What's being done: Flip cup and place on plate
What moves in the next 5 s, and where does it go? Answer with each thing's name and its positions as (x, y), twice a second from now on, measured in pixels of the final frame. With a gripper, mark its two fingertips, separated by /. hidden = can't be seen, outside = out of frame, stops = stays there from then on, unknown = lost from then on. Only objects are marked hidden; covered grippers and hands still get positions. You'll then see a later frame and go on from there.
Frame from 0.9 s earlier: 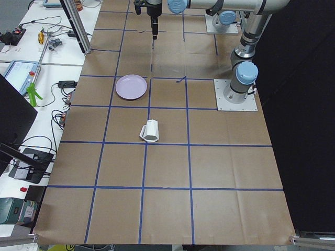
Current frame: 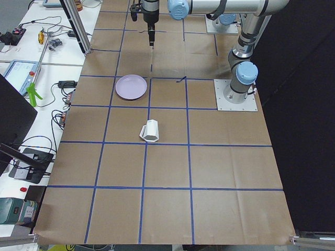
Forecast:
white faceted cup: (150, 131) (150, 131) (150, 131) (150, 131) (150, 131) (150, 131) (150, 131) (150, 128) (150, 122) (150, 115) hidden
black robot gripper: (152, 46)/(152, 43) (153, 78)/(153, 75) (154, 111)/(155, 106) (155, 120)/(155, 119) (155, 127)/(155, 129) (155, 130)/(154, 134) (154, 127)/(154, 133) (153, 123)/(153, 129) (153, 117)/(153, 122) (152, 111)/(152, 114) (148, 83)/(148, 86)

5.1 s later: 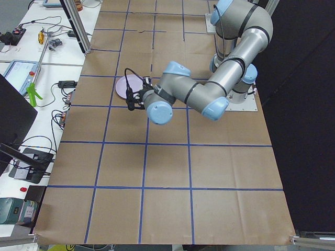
white faceted cup: hidden hidden (123, 60) (127, 68) (128, 73) (129, 77) (130, 80) stops
black robot gripper: (147, 78)/(147, 81) (137, 67)/(137, 68) (127, 56)/(127, 54) (129, 63)/(129, 61) (131, 69)/(131, 67) (132, 74)/(132, 71) (133, 78)/(133, 75) (135, 73)/(135, 70) (142, 60)/(142, 57) (156, 44)/(156, 42) (158, 42)/(158, 39)

